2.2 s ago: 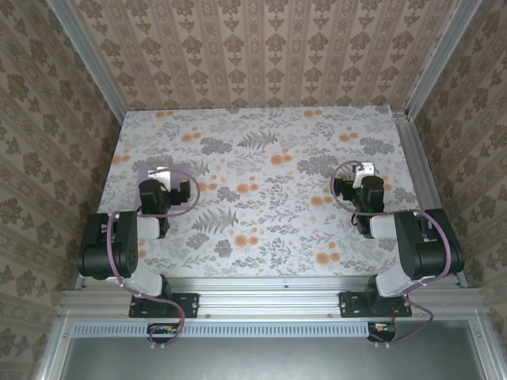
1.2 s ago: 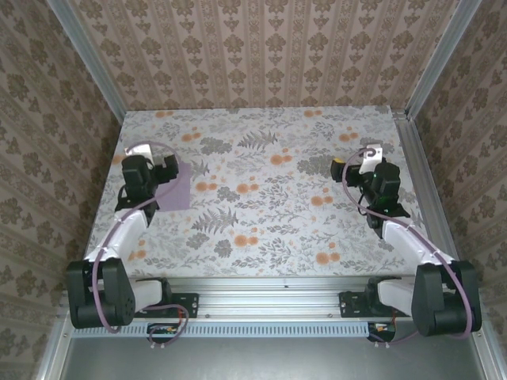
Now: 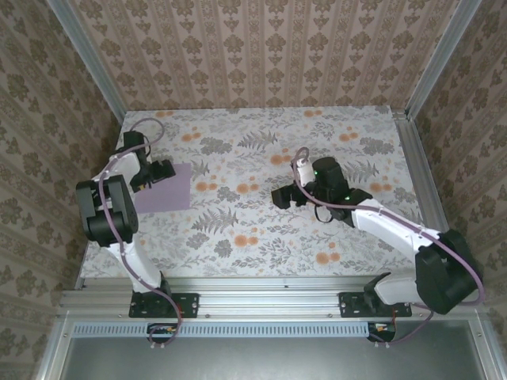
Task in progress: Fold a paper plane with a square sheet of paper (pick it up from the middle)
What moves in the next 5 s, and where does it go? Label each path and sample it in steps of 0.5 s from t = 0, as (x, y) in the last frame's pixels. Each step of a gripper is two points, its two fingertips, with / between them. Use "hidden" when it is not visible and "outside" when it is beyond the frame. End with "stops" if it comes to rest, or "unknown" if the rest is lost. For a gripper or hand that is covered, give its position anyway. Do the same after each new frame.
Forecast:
purple paper sheet: (163, 188) (165, 188) (172, 189) (186, 191) (213, 196) (243, 206) (256, 212) (258, 214) stops
robot's left gripper: (145, 186)/(168, 176) (154, 192)/(177, 183) (161, 192)/(185, 184) (171, 195)/(195, 188) (201, 197)/(226, 194) (236, 209)/(262, 205) (248, 219)/(274, 210) (245, 205)/(272, 199) (211, 202)/(238, 204) (203, 210)/(227, 210) (199, 217)/(223, 215)
robot's right gripper: (273, 193)/(294, 183) (262, 189)/(283, 180) (265, 190)/(287, 182) (268, 188)/(291, 179) (279, 196)/(303, 188) (292, 205)/(315, 197) (297, 208)/(321, 202) (292, 214)/(314, 212) (266, 212)/(293, 210) (249, 211)/(278, 210) (248, 217)/(276, 216)

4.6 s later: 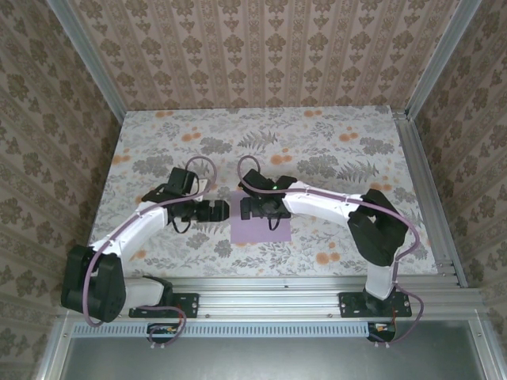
purple paper sheet: (260, 215) (260, 215) (260, 215) (260, 215) (260, 215) (248, 193) (265, 214) (271, 218) stops
robot's left gripper: (202, 214)/(226, 213) (199, 218)/(222, 216) (202, 218)/(224, 215) (204, 220)/(227, 218) (204, 220)/(227, 217) (205, 202)/(226, 197) (223, 207)/(242, 202) (246, 216)/(265, 213) (256, 222)/(264, 221) (261, 229)/(264, 229) (262, 229)/(266, 229)
robot's right gripper: (249, 213)/(277, 211) (247, 217)/(275, 216) (248, 217)/(274, 216) (251, 216)/(272, 216) (258, 213)/(264, 212) (249, 195)/(253, 196) (267, 214)/(271, 217) (274, 220)/(279, 223) (274, 221)/(279, 224) (274, 221)/(278, 224) (277, 222)/(287, 227)

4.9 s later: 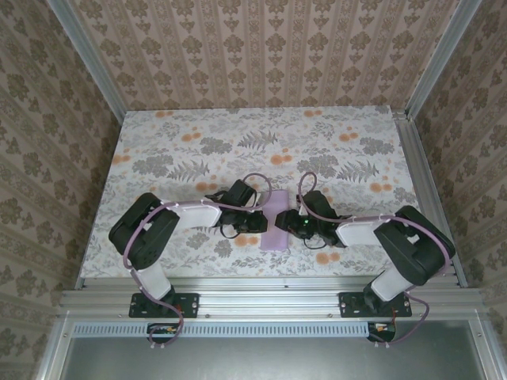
robot's right gripper: (275, 222)/(283, 227) (283, 219)/(295, 222) (284, 221)/(293, 223) (288, 222)/(294, 223) (291, 223)/(295, 224) (283, 220)/(286, 222) (284, 222)/(289, 224) (286, 222)/(294, 225) (287, 218)/(296, 220) (289, 221)/(294, 222) (282, 221)/(285, 222)

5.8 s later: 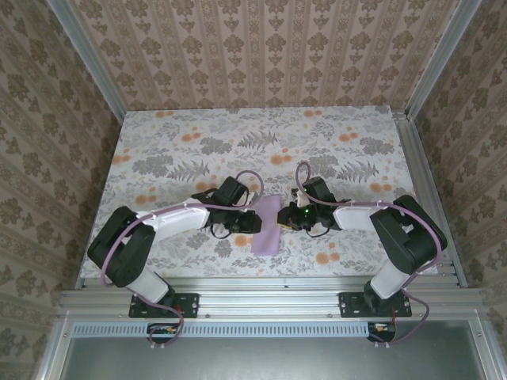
purple paper sheet: (267, 226) (268, 228) (269, 230) (270, 231) (271, 231) (272, 232) (271, 234) (270, 236) (270, 236) (271, 237) (276, 241)
robot's left gripper: (255, 229)/(259, 229) (260, 235)/(264, 236) (260, 241)/(265, 241) (263, 241)/(267, 242) (263, 241)/(268, 241) (257, 230)/(263, 230) (252, 222)/(258, 221) (252, 220)/(261, 220) (254, 217)/(264, 215) (262, 220)/(266, 219) (264, 229)/(265, 229)

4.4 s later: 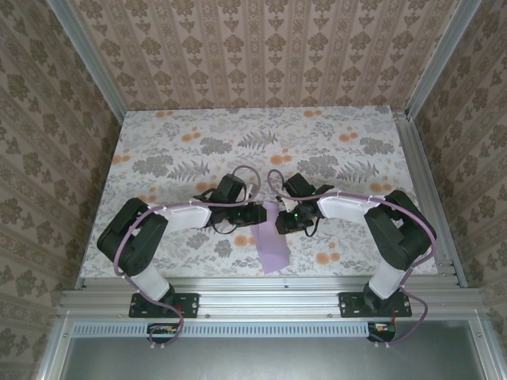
purple paper sheet: (269, 236) (275, 241) (279, 244) (279, 242) (279, 239) (279, 236) (281, 233) stops
robot's left gripper: (261, 219)/(266, 218) (263, 228)/(265, 228) (262, 234)/(264, 233) (264, 232)/(265, 232) (267, 227)/(268, 227) (265, 225)/(267, 225) (268, 222)/(270, 222) (271, 220)/(273, 220) (273, 217)/(276, 217) (271, 214)/(279, 214) (265, 223)/(276, 222)
robot's right gripper: (279, 231)/(285, 229) (277, 228)/(285, 226) (280, 235)/(290, 234) (284, 249)/(294, 250) (277, 243)/(283, 244) (279, 245)/(286, 246) (283, 238)/(294, 240) (286, 229)/(296, 230) (290, 229)/(296, 229) stops

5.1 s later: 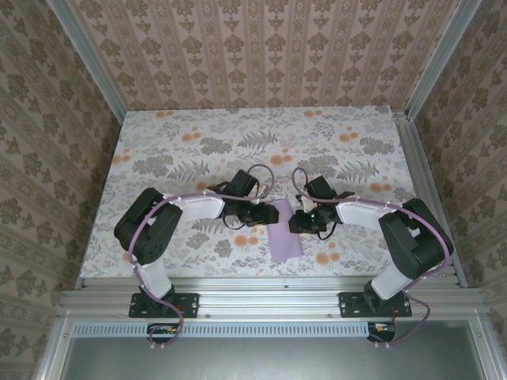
robot's right gripper: (290, 230)/(297, 230) (291, 230)/(297, 230) (290, 230)/(297, 230) (289, 230)/(297, 230) (289, 230)/(297, 230) (289, 229)/(298, 230) (296, 229)/(306, 229) (282, 234)/(290, 233) (286, 241)/(293, 240) (290, 242)/(296, 241) (292, 242)/(298, 241)

